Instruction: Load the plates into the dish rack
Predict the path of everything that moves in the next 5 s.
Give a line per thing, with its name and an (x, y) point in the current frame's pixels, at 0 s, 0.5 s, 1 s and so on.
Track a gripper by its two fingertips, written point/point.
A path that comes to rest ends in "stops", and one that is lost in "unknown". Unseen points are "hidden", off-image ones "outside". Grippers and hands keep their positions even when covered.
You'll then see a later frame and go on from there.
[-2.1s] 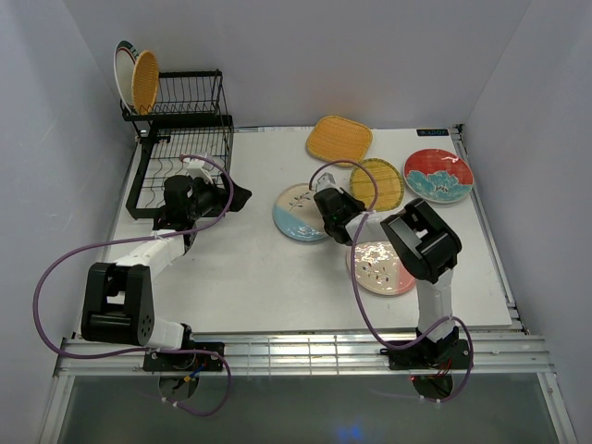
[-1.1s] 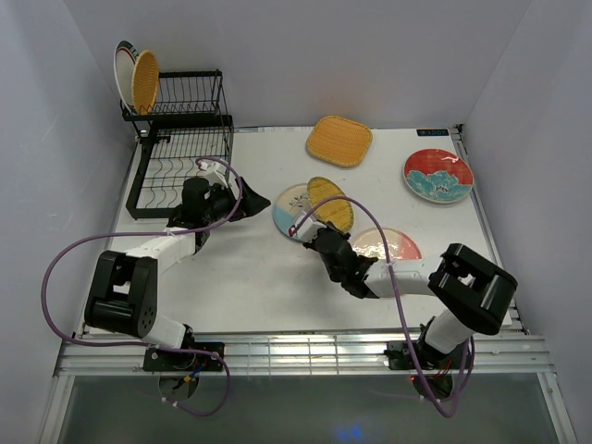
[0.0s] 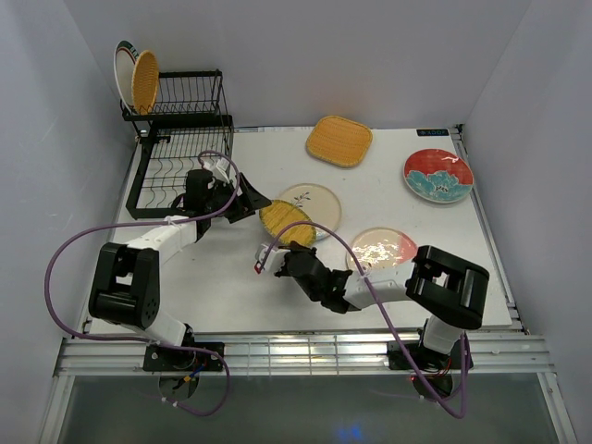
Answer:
round yellow woven plate: (288, 223) (284, 220) (285, 218) (282, 216) (272, 208) (253, 146) (197, 98) (172, 72) (160, 69) (152, 70) (153, 74)
robot's left gripper: (256, 210)/(271, 202) (260, 211)/(267, 206) (263, 209)/(264, 209) (261, 209)/(262, 208) (251, 200)/(252, 199) (233, 144)/(235, 145) (179, 82)/(181, 82) (148, 59)/(150, 59) (133, 50)/(135, 50) (132, 50)/(134, 50) (138, 59)/(140, 59)
robot's right gripper: (290, 243)/(291, 242) (286, 241)/(287, 240) (285, 242)/(285, 241) (276, 250)/(285, 230) (290, 261)/(308, 234) (313, 251)/(338, 230) (316, 247)/(344, 230) (308, 247)/(335, 229) stops

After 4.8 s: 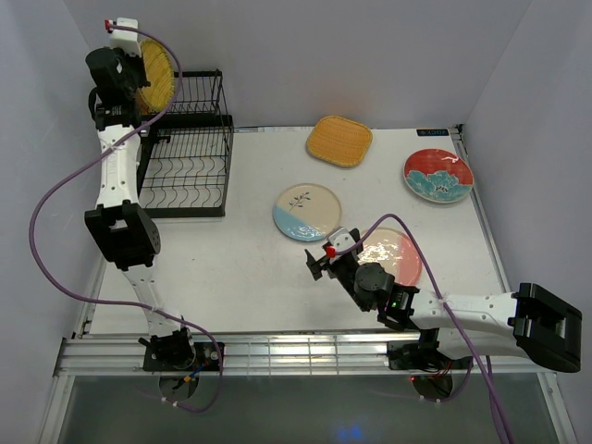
robot's left gripper: (137, 57)/(139, 58) (134, 54)/(136, 55) (124, 47)/(126, 48) (134, 56)/(136, 56) (143, 68)/(145, 69) (142, 70)/(144, 70) (138, 68)/(140, 68) (140, 70)/(142, 70) (140, 70)/(142, 70) (133, 56)/(135, 57) (136, 57)/(137, 57)

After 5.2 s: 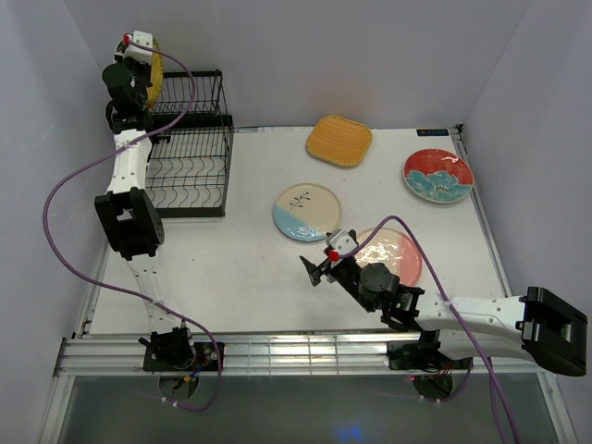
robot's left gripper: (134, 53)/(136, 54) (129, 49)/(131, 50) (131, 64)/(133, 65) (134, 67)/(135, 67) (132, 70)/(133, 70) (127, 60)/(128, 60) (128, 52)/(129, 52) (134, 69)/(135, 69) (132, 73)/(141, 73) (120, 63)/(148, 65) (117, 68)/(144, 68)

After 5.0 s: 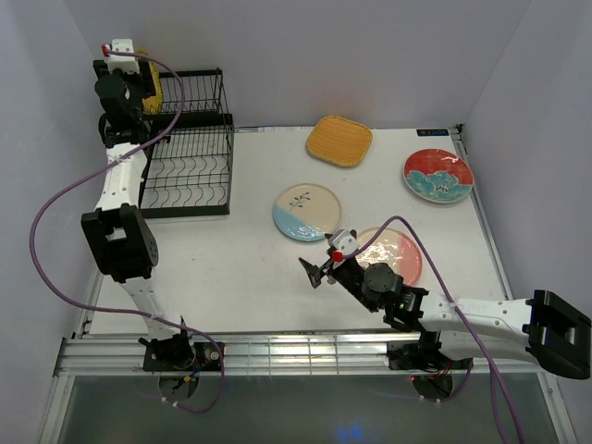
square orange woven plate: (339, 141) (339, 141) (339, 141) (339, 141) (339, 141) (339, 141) (339, 141) (339, 141) (339, 150) (331, 155) (310, 169)
robot's left gripper: (117, 68)/(144, 68) (113, 88)/(150, 86) (187, 155)/(211, 155) (223, 182)/(246, 182) (226, 186)/(250, 185) (227, 186)/(251, 187) (226, 185)/(251, 186) (228, 187)/(251, 185) (233, 192)/(254, 188) (238, 195)/(258, 191) (246, 199)/(264, 195)
robot's right gripper: (299, 257)/(323, 235) (298, 256)/(322, 235) (295, 251)/(320, 232) (298, 237)/(323, 220) (319, 200)/(346, 198) (343, 174)/(359, 190) (344, 151)/(352, 170) (348, 154)/(350, 162) (352, 167)/(352, 169) (350, 179)/(350, 180) (333, 185)/(333, 187)

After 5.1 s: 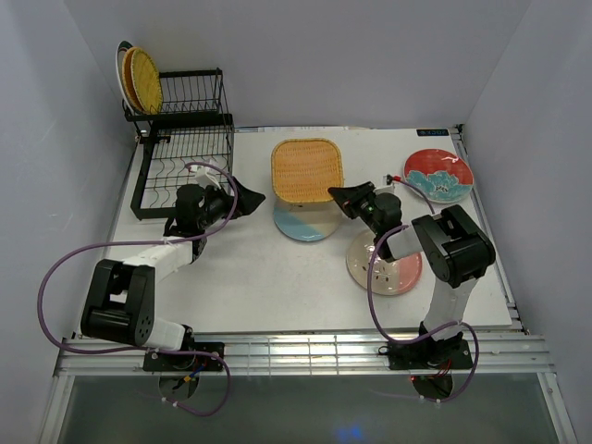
square orange woven plate: (307, 171) (278, 188) (276, 184) (273, 188) (268, 188) (249, 167) (210, 98) (174, 74) (139, 62) stops
robot's left gripper: (246, 199)/(264, 196) (247, 197)/(263, 195) (248, 193)/(248, 193) (250, 197)/(250, 197) (241, 193)/(241, 193) (224, 170)/(224, 170) (186, 105)/(186, 105) (150, 79)/(150, 79) (110, 66)/(110, 66) (120, 68)/(120, 68) (124, 69)/(124, 69)
robot's right gripper: (329, 188)/(330, 190) (304, 201)/(305, 203) (301, 201)/(302, 203) (296, 197)/(302, 205) (297, 191)/(305, 199) (306, 183)/(318, 190) (317, 185)/(330, 192) (323, 186)/(337, 192) stops

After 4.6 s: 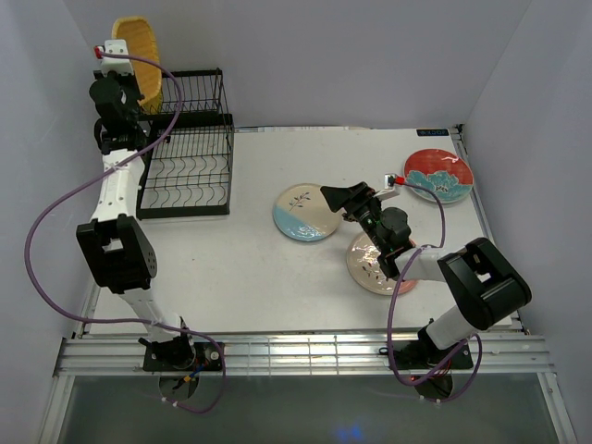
square orange woven plate: (137, 64) (141, 63) (141, 57) (146, 61) (150, 64) (154, 69) (151, 68) (147, 66) (149, 68) (151, 71) (153, 73)
robot's left gripper: (121, 68)/(121, 68) (125, 68)/(125, 68) (128, 59)/(128, 59) (138, 64)/(138, 64) (141, 68)/(141, 68) (140, 72)/(140, 72) (139, 77)/(139, 77) (134, 68)/(134, 68) (137, 70)/(137, 70) (142, 75)/(142, 75) (142, 77)/(142, 77)

